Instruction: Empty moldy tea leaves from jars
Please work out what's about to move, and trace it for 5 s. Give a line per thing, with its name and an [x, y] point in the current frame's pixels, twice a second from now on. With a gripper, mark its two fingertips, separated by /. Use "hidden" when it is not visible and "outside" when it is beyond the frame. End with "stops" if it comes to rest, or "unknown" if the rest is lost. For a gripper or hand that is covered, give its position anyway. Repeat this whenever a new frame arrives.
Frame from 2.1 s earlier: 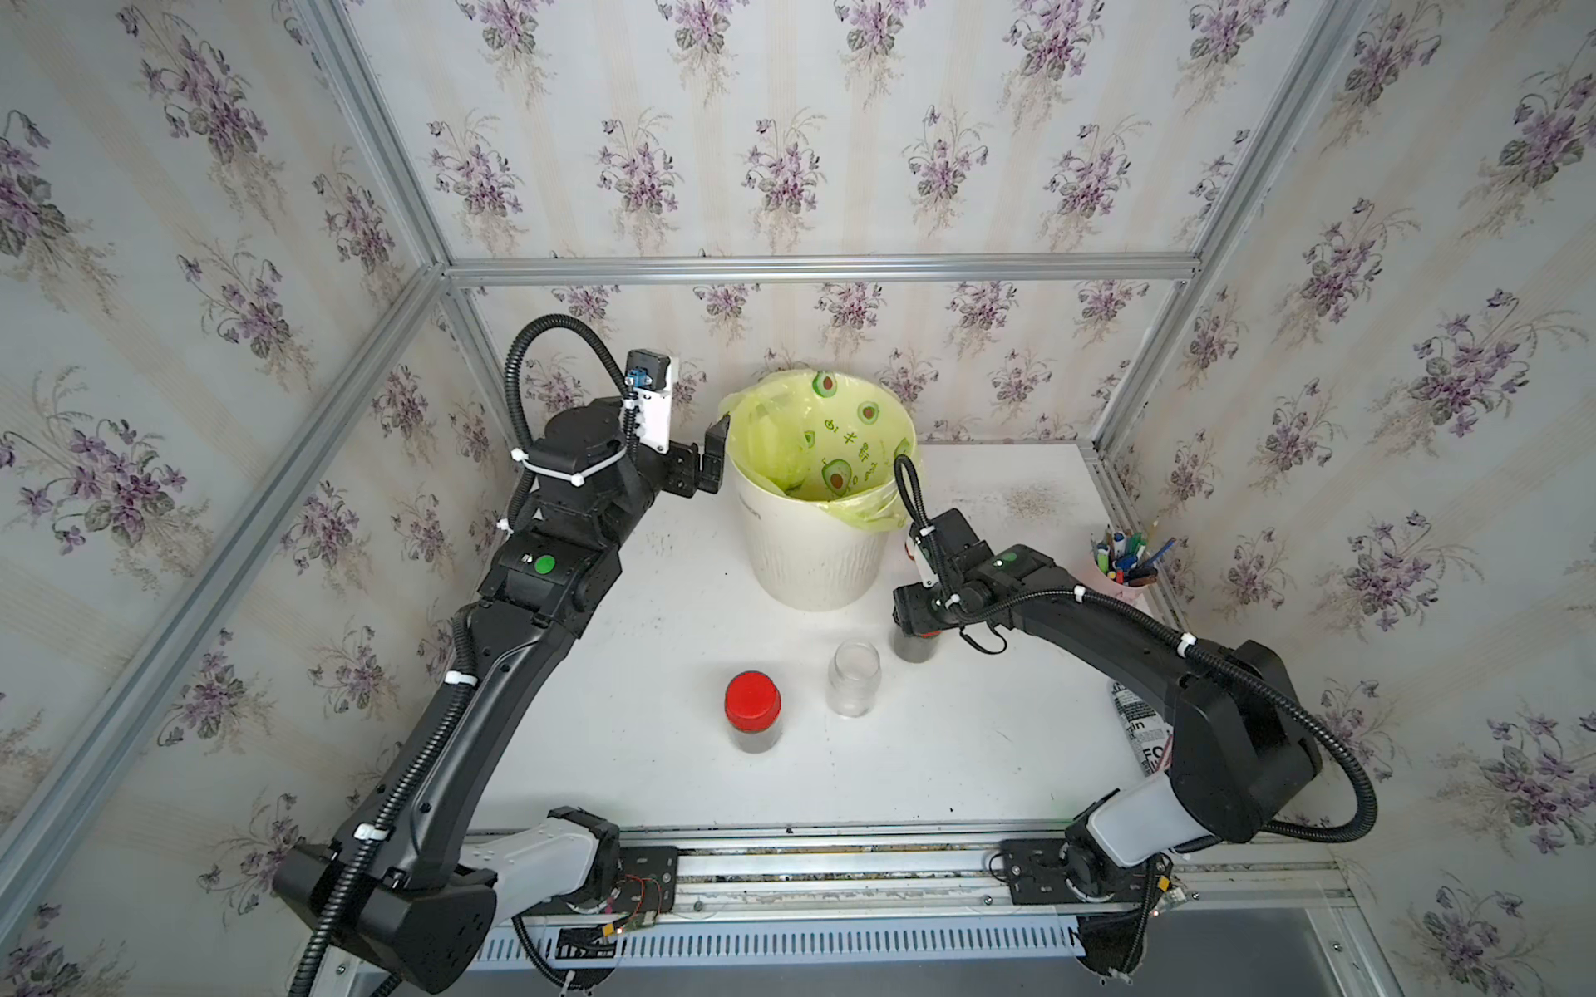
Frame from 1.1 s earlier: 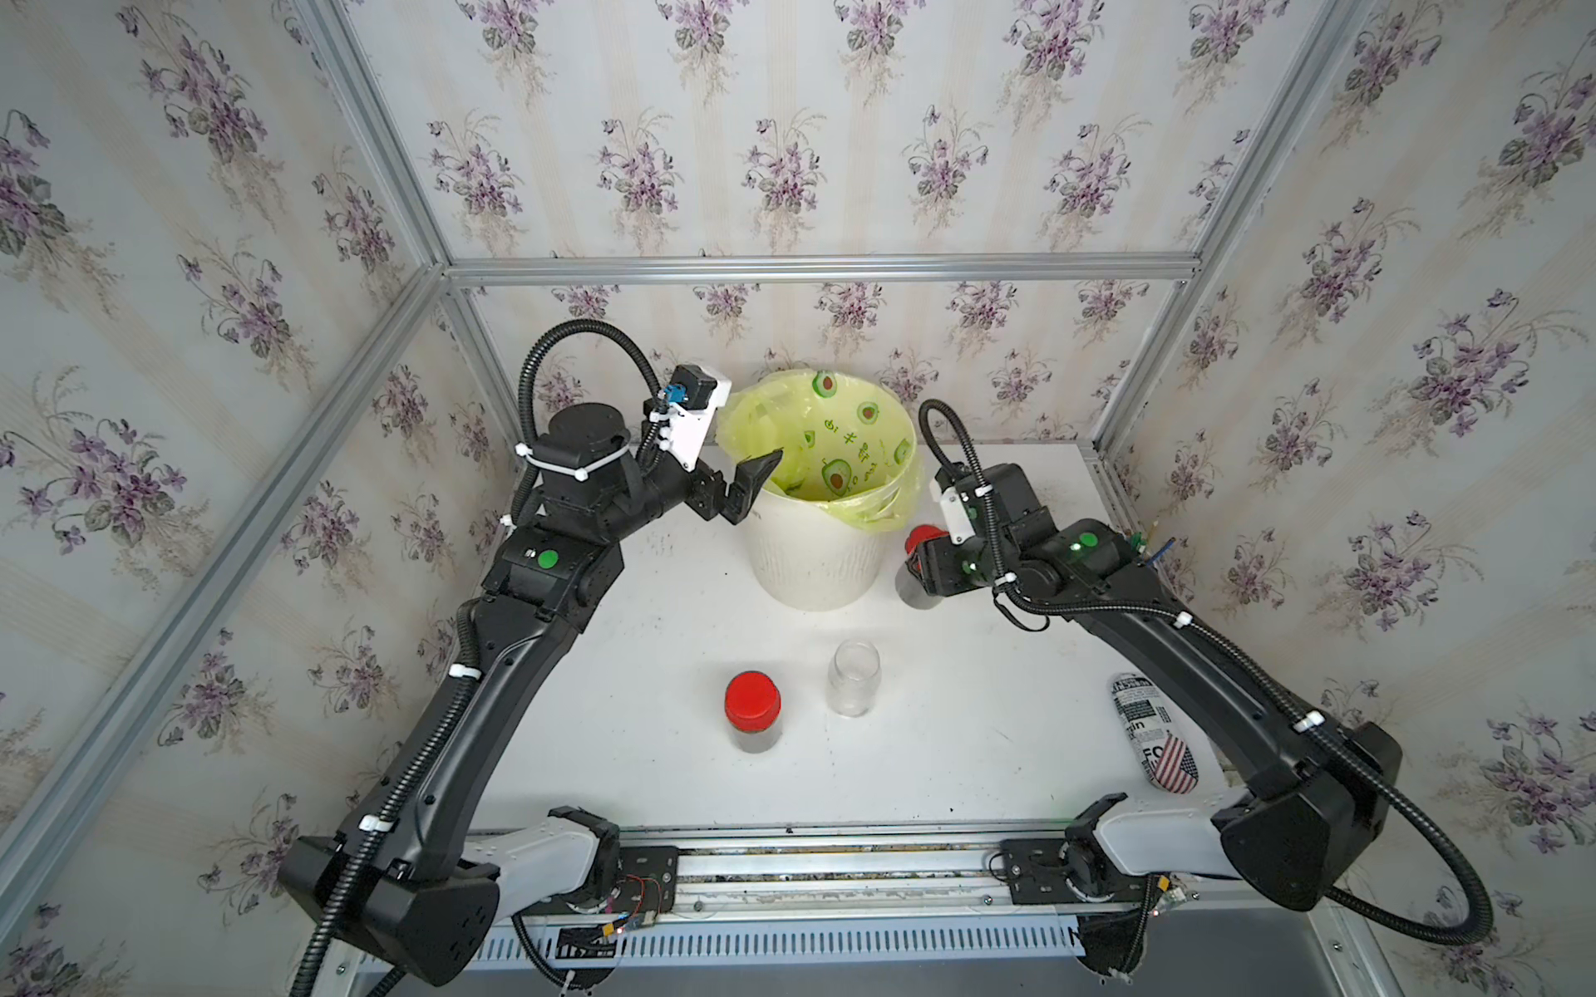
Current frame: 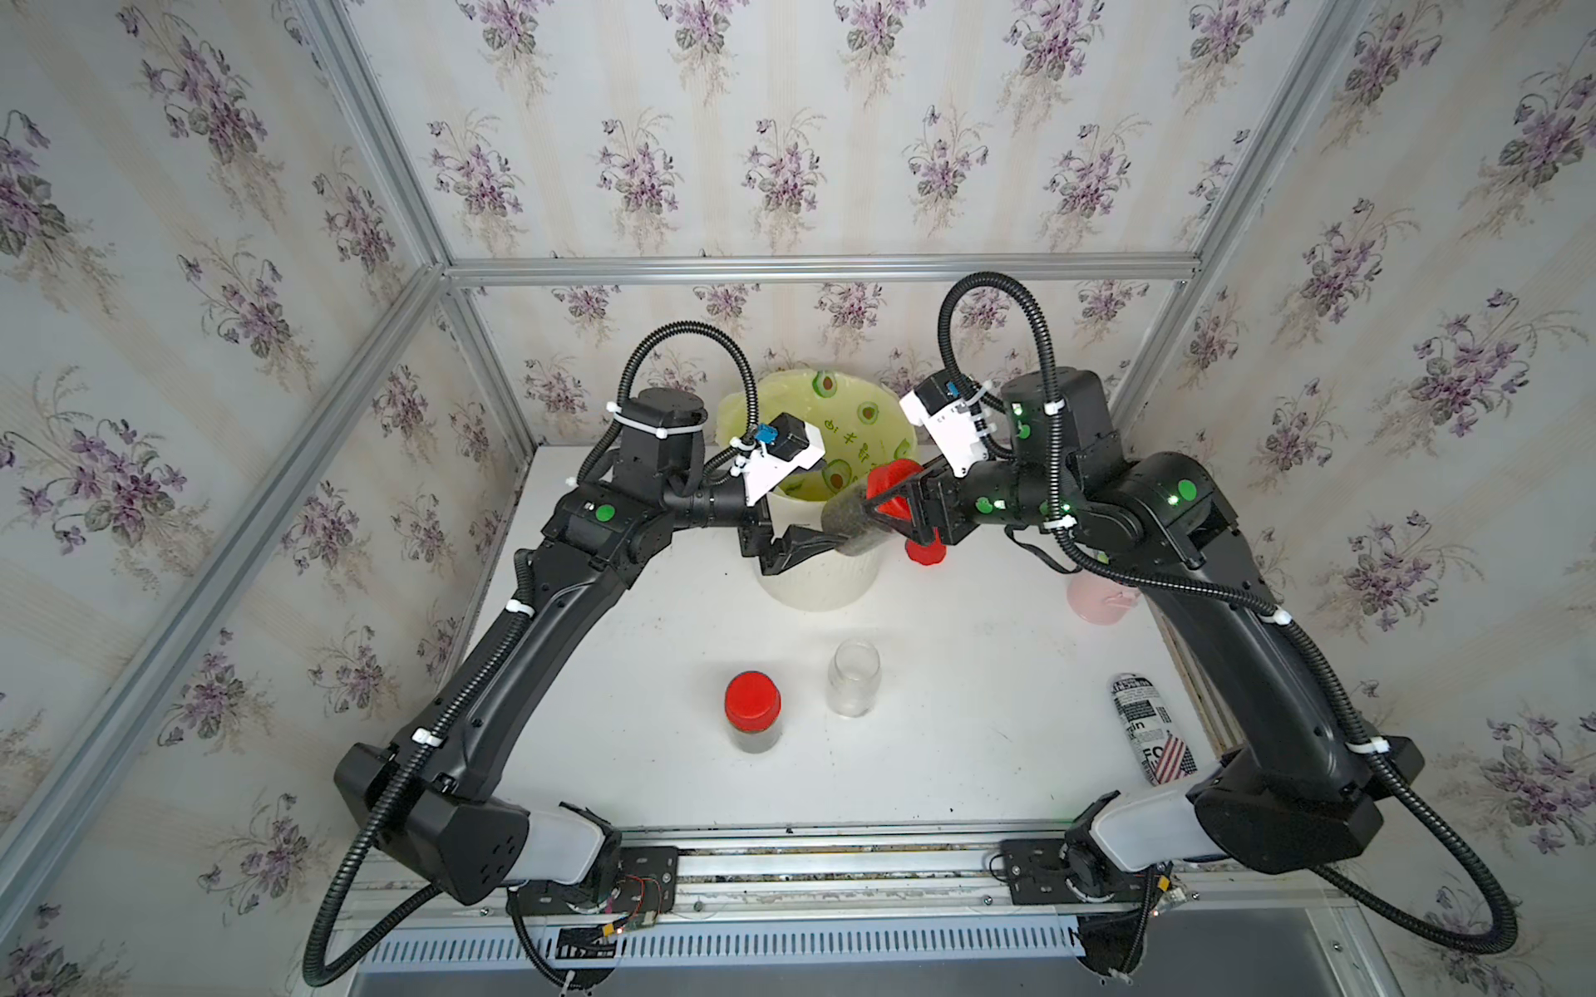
clear jar with tea leaves: [860, 511] [831, 509] [820, 513] [815, 516] stops
red jar lid: [895, 491] [869, 489] [858, 492] [853, 494] stops
robot's left gripper: [825, 465]/[844, 538] [831, 480]/[849, 550] [831, 488]/[848, 552] [830, 492]/[844, 549] [832, 495]/[844, 545] [829, 495]/[842, 548] stops
robot's right gripper: [870, 504]/[905, 482] [842, 503]/[875, 480] [834, 502]/[865, 479] [830, 507]/[859, 484] [830, 505]/[860, 483] [828, 507]/[857, 483] [829, 506]/[868, 474] [836, 511]/[867, 484] [841, 510]/[863, 488] [843, 515]/[859, 481] [846, 531]/[853, 487]

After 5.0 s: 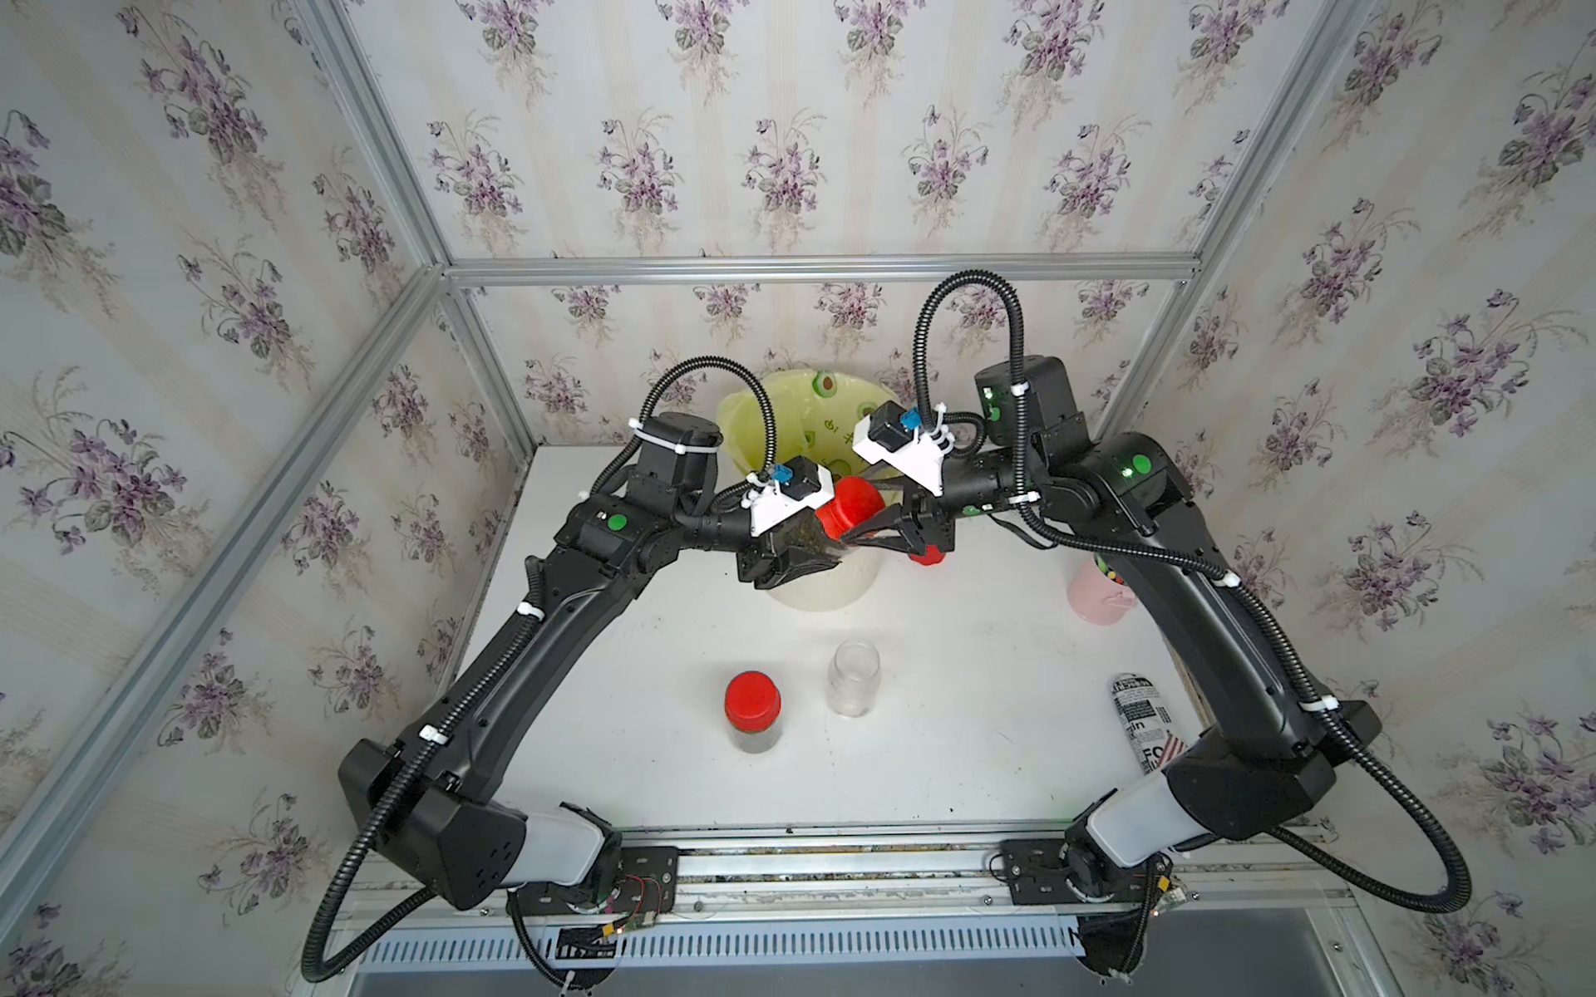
robot's right gripper: [846, 531]/[852, 487] [850, 544]/[865, 479] [871, 514]/[913, 472] [839, 517]/[886, 489] [832, 503]/[874, 480] [829, 508]/[868, 486] [829, 514]/[859, 491] [833, 523]/[853, 489] [843, 531]/[851, 487] [843, 552]/[847, 486] [856, 541]/[886, 480]

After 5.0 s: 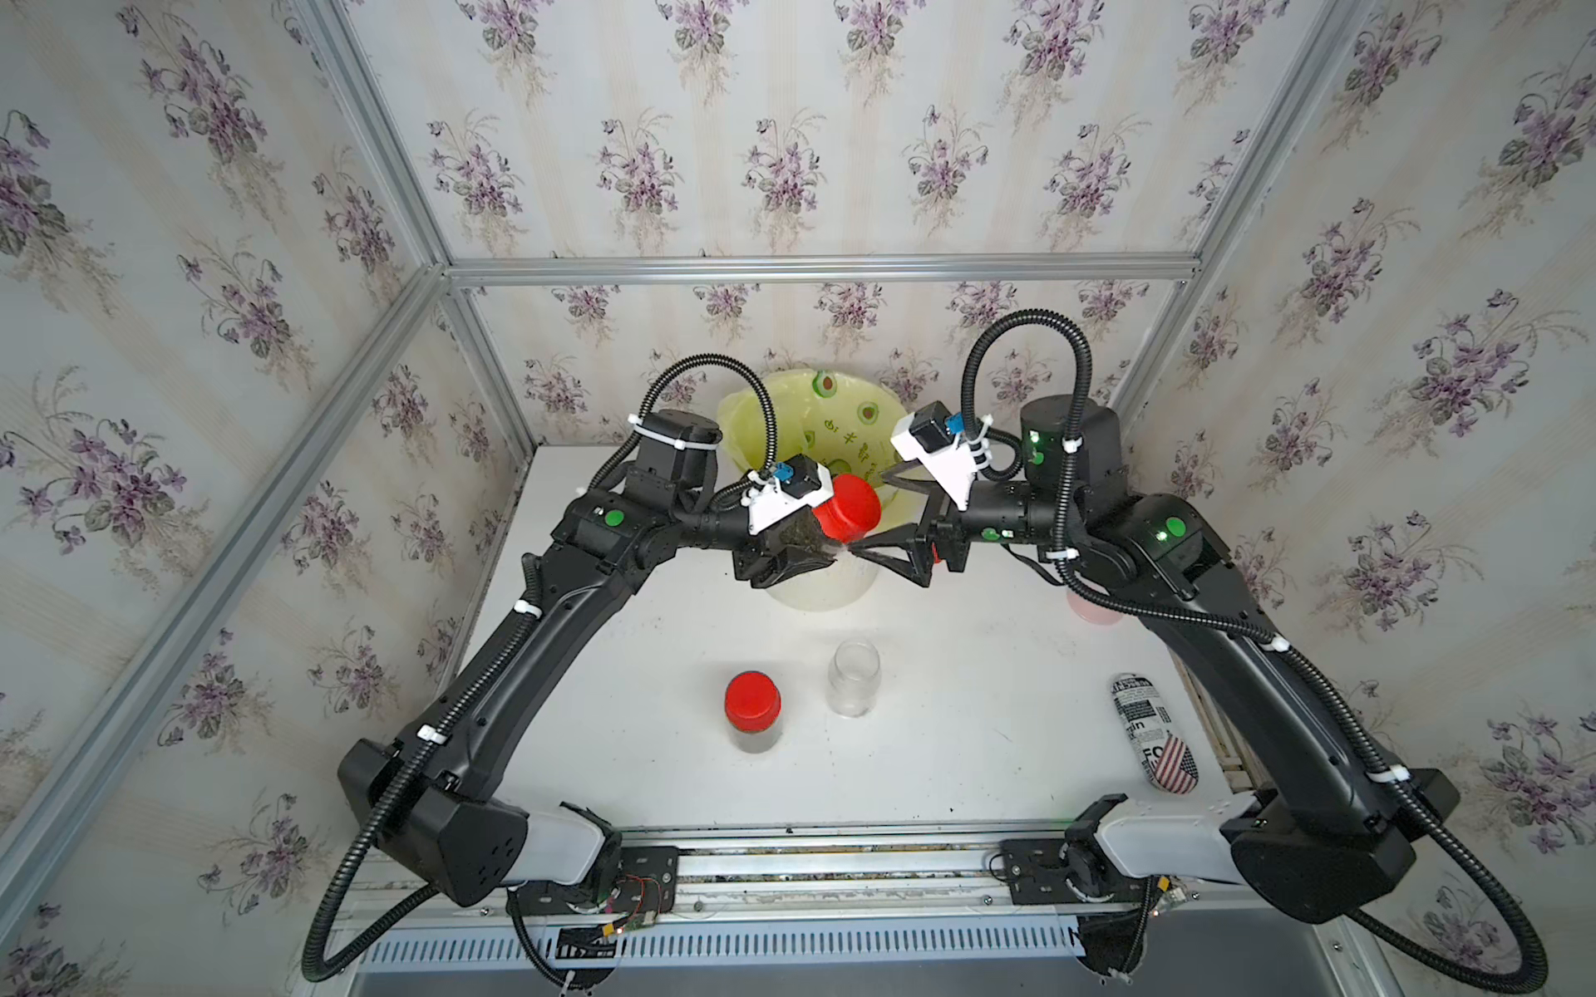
robot's right gripper: [854, 542]/[881, 479] [857, 523]/[901, 487] [824, 521]/[870, 490] [824, 520]/[862, 494] [824, 512]/[857, 487] [836, 514]/[861, 486] [837, 518]/[852, 479] [839, 525]/[844, 479] [845, 538]/[849, 468] [852, 521]/[887, 460] [840, 516]/[885, 484]

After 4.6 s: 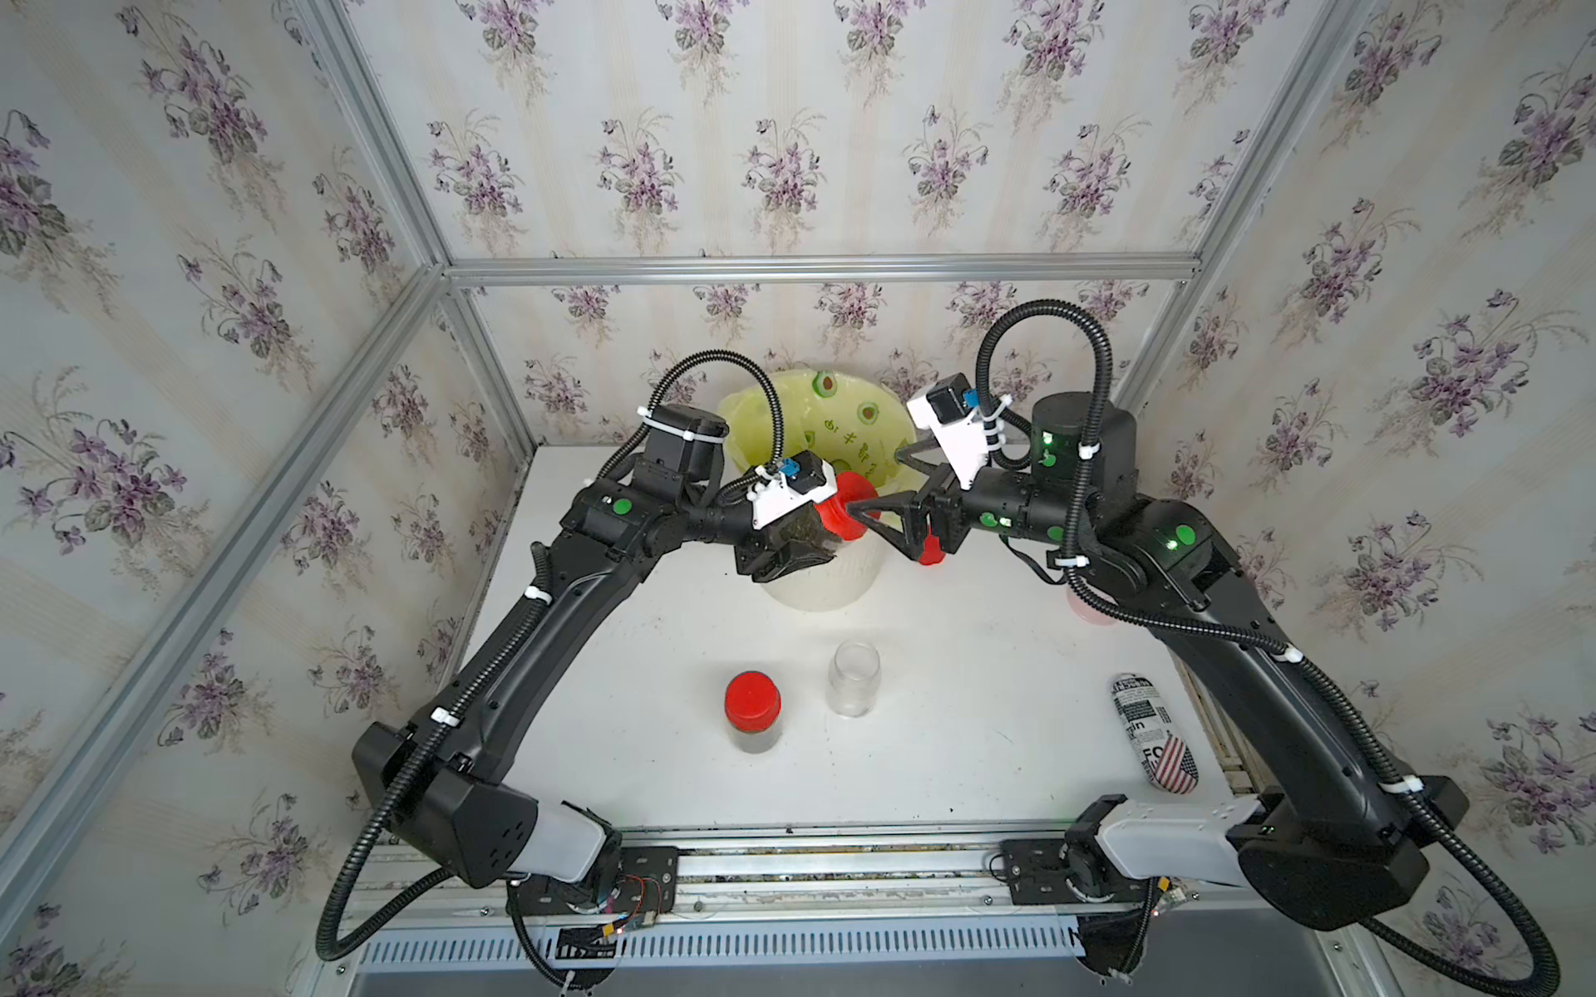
robot's right gripper: [852, 506]/[895, 457] [837, 513]/[881, 483] [830, 511]/[866, 488] [831, 508]/[860, 486] [836, 522]/[854, 483] [847, 527]/[847, 480] [856, 555]/[856, 484] [863, 560]/[884, 484] [847, 532]/[888, 493] [833, 527]/[876, 498] [827, 516]/[861, 493]

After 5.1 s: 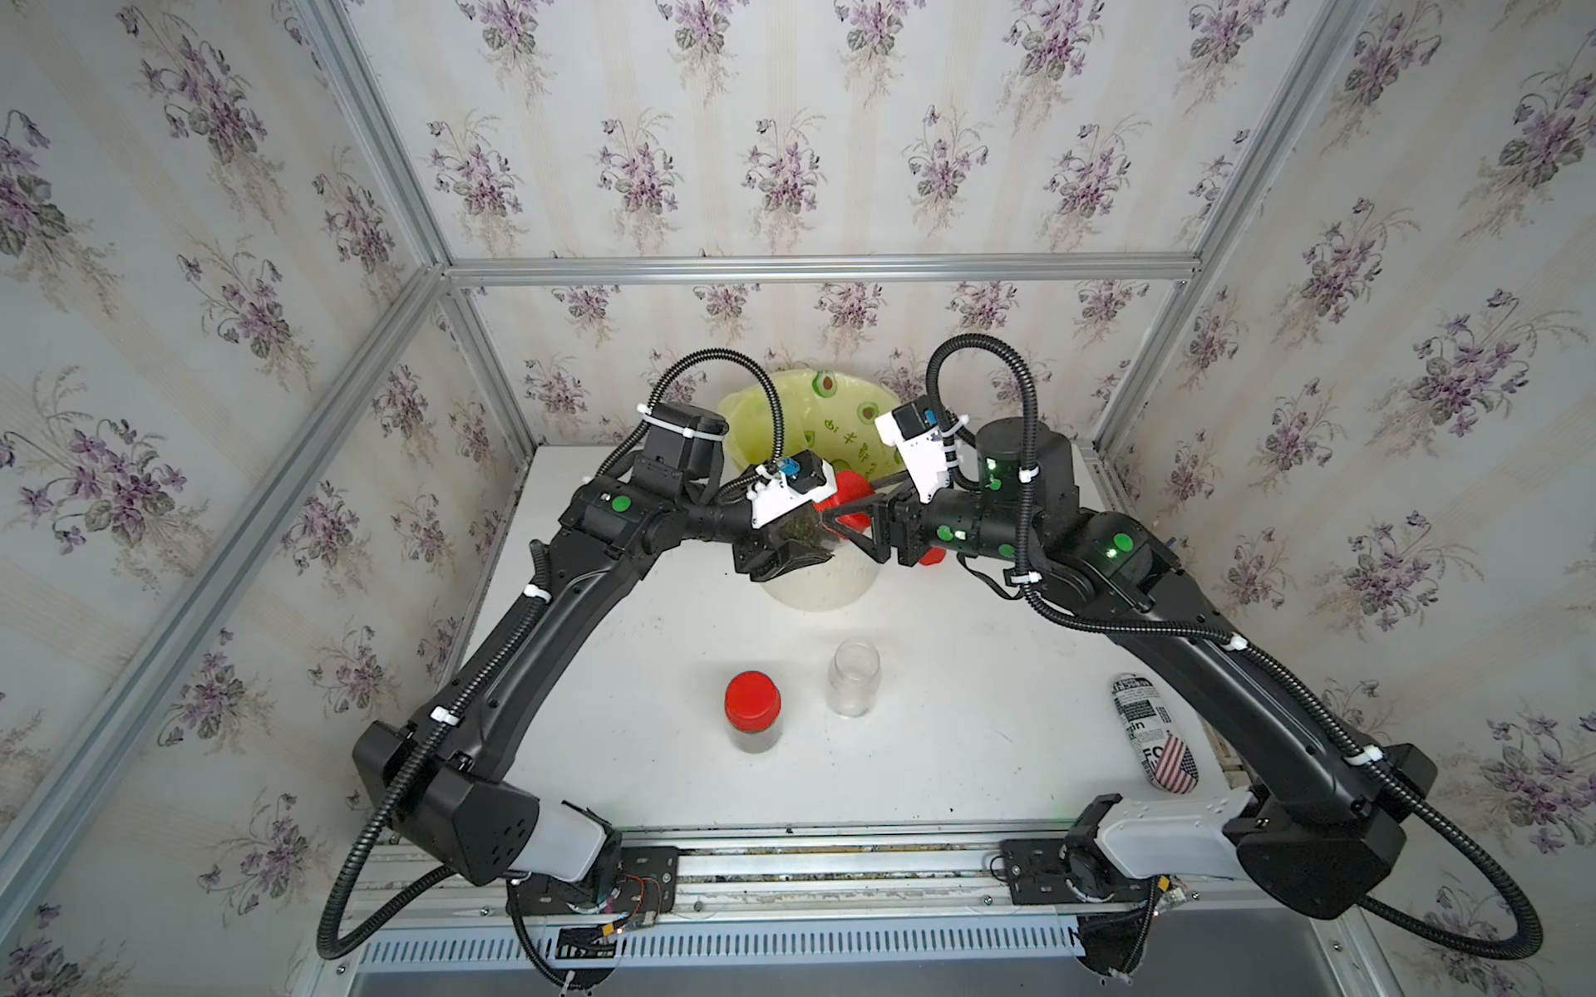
robot's right gripper: [827, 514]/[859, 492] [829, 521]/[857, 494] [840, 527]/[857, 487] [850, 531]/[859, 486] [850, 536]/[857, 490] [846, 552]/[857, 482] [858, 517]/[896, 472] [841, 524]/[881, 492] [831, 513]/[872, 488] [833, 508]/[862, 490] [835, 516]/[859, 486]

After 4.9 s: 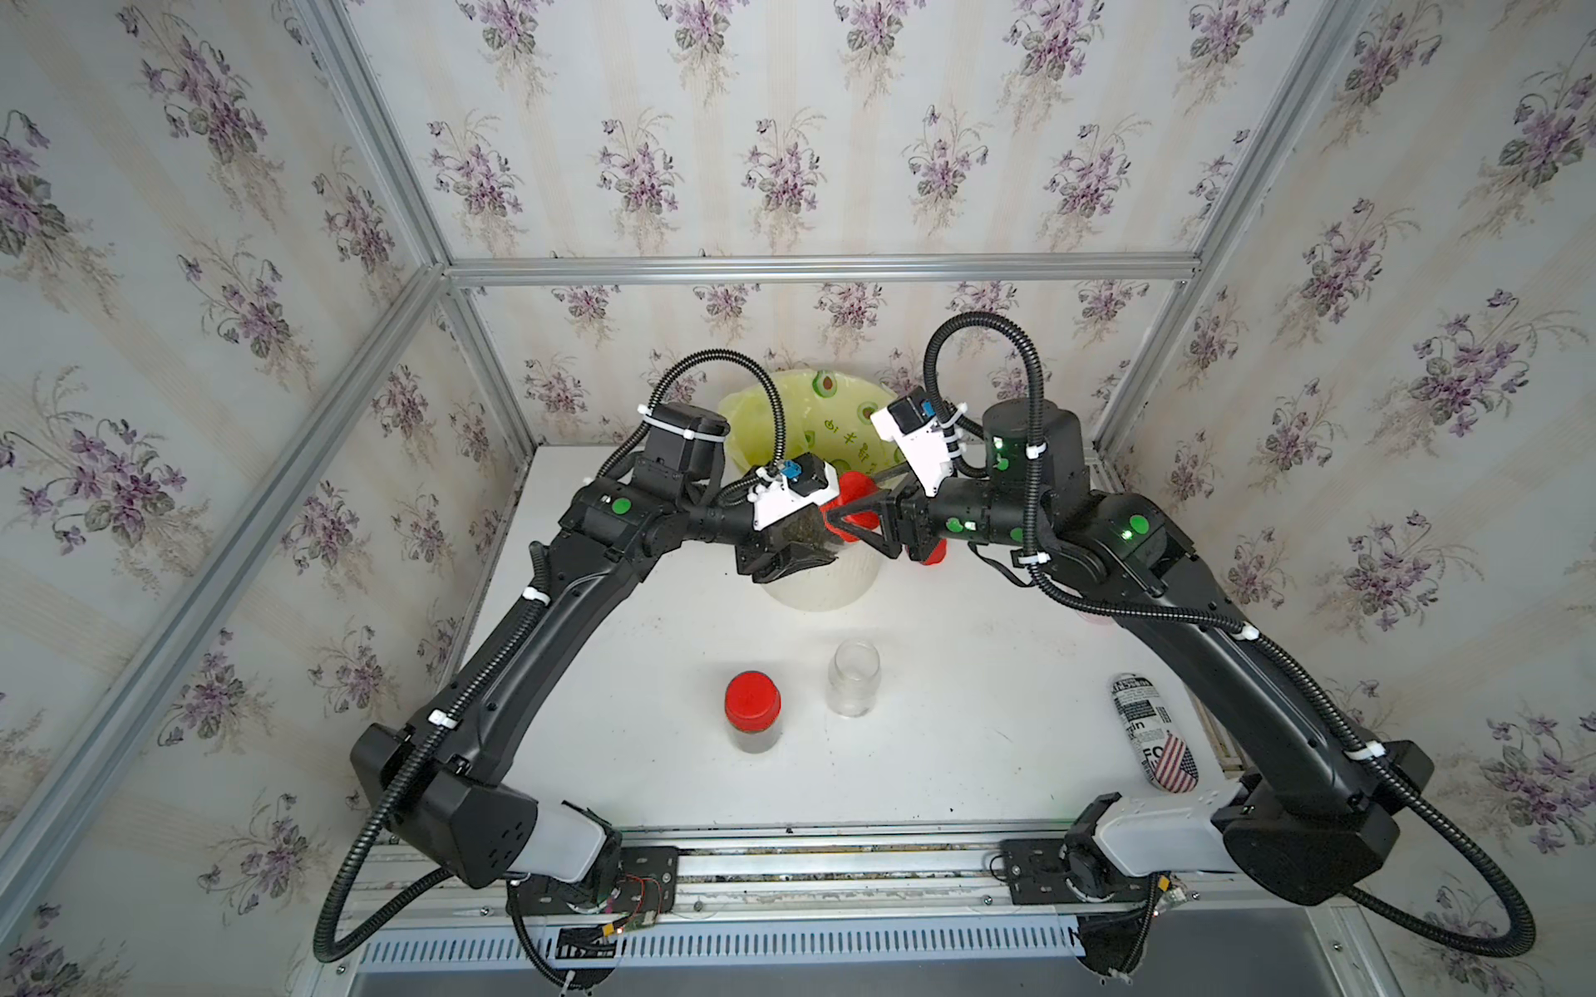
clear jar with tea leaves: [813, 521] [813, 521] [815, 523] [815, 523] [816, 522] [821, 511] [820, 492] [815, 469] [810, 461] [801, 454] [792, 445]
red jar lid: [850, 506] [850, 508] [858, 513] [861, 512] [874, 505] [922, 502] [940, 539] [940, 591] [930, 596] stops
robot's left gripper: [820, 501]/[830, 557] [822, 503]/[831, 560] [825, 505]/[832, 561] [825, 506]/[832, 562] [819, 505]/[828, 560] [816, 495]/[826, 551] [809, 474]/[822, 532] [794, 446]/[812, 504] [786, 438]/[806, 495] [779, 419]/[800, 476] [767, 406]/[787, 464]
robot's right gripper: [834, 512]/[860, 486] [836, 526]/[853, 485] [849, 534]/[858, 486] [852, 535]/[857, 485] [864, 533]/[870, 484] [919, 500]/[945, 470] [931, 552]/[965, 543] [925, 588]/[959, 588] [914, 592]/[947, 595] [910, 585]/[943, 589] [901, 584]/[944, 588]

